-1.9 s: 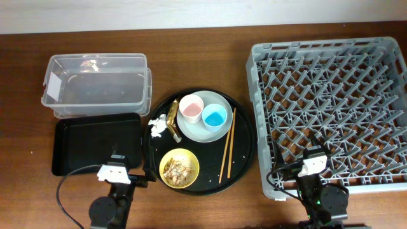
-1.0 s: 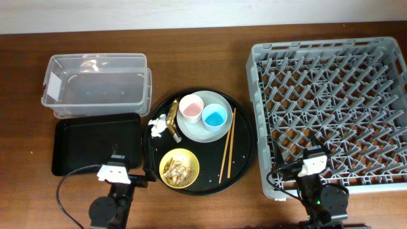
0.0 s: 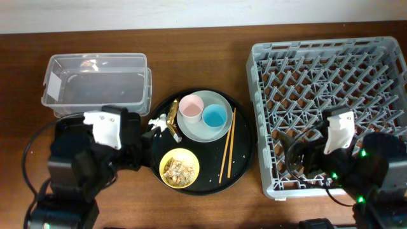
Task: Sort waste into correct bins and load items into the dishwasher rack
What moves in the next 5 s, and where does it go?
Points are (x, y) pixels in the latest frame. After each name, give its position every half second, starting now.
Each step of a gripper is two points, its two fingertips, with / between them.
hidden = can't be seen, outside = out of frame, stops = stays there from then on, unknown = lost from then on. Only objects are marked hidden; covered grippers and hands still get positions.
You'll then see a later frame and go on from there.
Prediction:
pink cup: (191, 107) (191, 107) (192, 107) (199, 107) (218, 113) (225, 124) (251, 122) (332, 141) (359, 150) hidden hidden
blue cup: (214, 117) (214, 117) (215, 117) (216, 118) (216, 118) hidden (216, 118) (216, 118) (216, 118) (216, 118) (205, 106)
robot's left gripper: (124, 121)/(159, 128) (173, 133)/(201, 139) (169, 103)/(188, 104) (180, 99)/(180, 99) (212, 108)/(212, 108) (216, 112)/(216, 112) (216, 107)/(212, 114) (216, 106)/(212, 113) (215, 106)/(212, 113) (190, 99)/(211, 103) (198, 114)/(198, 114)
robot's right gripper: (280, 134)/(314, 124) (277, 141)/(310, 145) (276, 143)/(308, 148) (276, 143)/(308, 148) (253, 134)/(272, 115) (229, 147)/(235, 126) (255, 141)/(267, 130) (360, 143)/(376, 157) (352, 122)/(373, 148) (309, 131)/(335, 134) (310, 133)/(340, 137)

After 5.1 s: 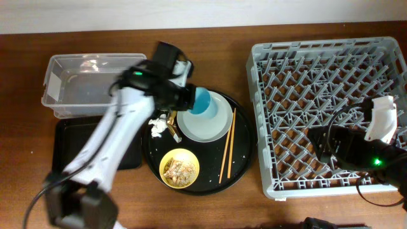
blue cup: (202, 103) (225, 109) (224, 108) (255, 113) hidden hidden hidden hidden hidden hidden hidden
robot's left gripper: (193, 103)/(193, 103) (222, 107)/(222, 107) (221, 105)/(221, 105) (223, 103)/(219, 107) (222, 103)/(219, 107) (222, 103)/(219, 107) (222, 103)/(219, 107) (163, 93)/(193, 99) (95, 112)/(139, 108) (87, 147)/(132, 142) (87, 149)/(132, 145)
robot's right gripper: (309, 132)/(342, 137) (245, 123)/(257, 103) (223, 128)/(237, 106) (247, 133)/(260, 117) (348, 139)/(374, 148) (335, 141)/(357, 150) (313, 146)/(340, 158) (292, 133)/(321, 128) (222, 135)/(238, 134) (223, 125)/(232, 127) (225, 126)/(229, 127)

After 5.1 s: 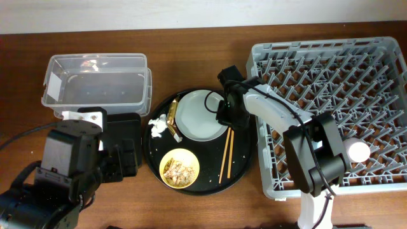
grey plate: (203, 115) (210, 116) (289, 83) (313, 85) (309, 81) stops
wooden chopstick: (226, 148) (226, 150) (226, 151) (226, 151) (226, 151) (226, 151) (227, 151) (228, 151) (228, 151) (225, 148) (265, 108)
robot's right gripper: (225, 124)/(228, 125) (235, 125)/(235, 125) (307, 86)/(308, 86) (354, 80)/(354, 80) (318, 74)/(346, 73) (230, 139)/(239, 140) (219, 146)/(226, 147) (225, 146)/(234, 148) (224, 139)/(231, 140) (225, 142)/(225, 142) (270, 96)/(270, 96)

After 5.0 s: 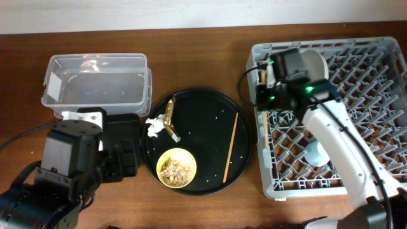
wooden chopstick: (265, 107) (268, 119) (269, 122) stops
wooden chopstick: (231, 148) (231, 148) (224, 146) (225, 147) (261, 110) (270, 120) stops
robot's left gripper: (86, 149)/(131, 145) (86, 149)/(131, 145) (86, 149)/(131, 145) (86, 149)/(131, 145) (86, 149)/(131, 145) (86, 149)/(131, 145) (86, 149)/(131, 145) (86, 150)/(131, 145) (86, 150)/(131, 145) (154, 109)/(181, 108) (169, 112)/(179, 112)
robot's right gripper: (266, 97)/(266, 97) (228, 116)/(245, 115) (234, 147)/(236, 148) (223, 142)/(228, 143) (265, 89)/(265, 89) (263, 93)/(277, 89) (294, 152)/(334, 128) (261, 152)/(292, 135) stops

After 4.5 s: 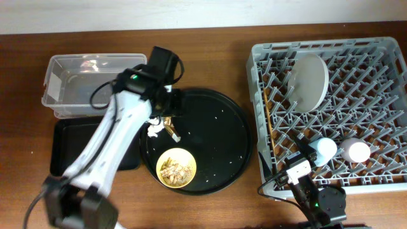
gold wrapper: (171, 119) (174, 118) (148, 99) (117, 83) (110, 87) (107, 89) stops
crumpled white napkin: (155, 125) (155, 125) (155, 125) (155, 125) (155, 125) (155, 126) (155, 128) (168, 132) (180, 136) (188, 139) hidden
robot's left gripper: (156, 109)/(181, 108) (169, 111)/(179, 111) (149, 70)/(149, 70) (127, 88)/(146, 85) (142, 133)/(158, 131) (151, 124)/(166, 121) (156, 120)/(157, 120) (109, 77)/(140, 71) (154, 99)/(185, 99) (180, 139)/(191, 140) (104, 66)/(122, 61)

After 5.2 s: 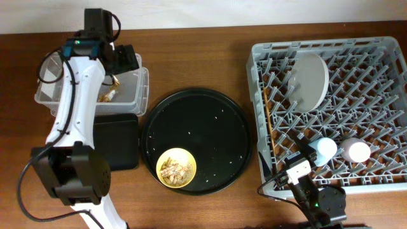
yellow bowl: (176, 168) (176, 168) (177, 168) (158, 147) (102, 125) (104, 124) (99, 128) (144, 105) (189, 82) (219, 78) (245, 78)
food scraps: (175, 172) (175, 172) (175, 172) (157, 151) (98, 130) (113, 150) (107, 153) stops
robot's left gripper: (99, 72)/(130, 63) (142, 111)/(175, 111) (191, 169)/(206, 170) (184, 163)/(184, 163) (116, 115)/(116, 115) (106, 123)/(106, 123) (102, 129)/(102, 129) (101, 128)/(101, 128) (185, 106)/(185, 106) (273, 68)/(273, 68) (269, 84)/(278, 78)

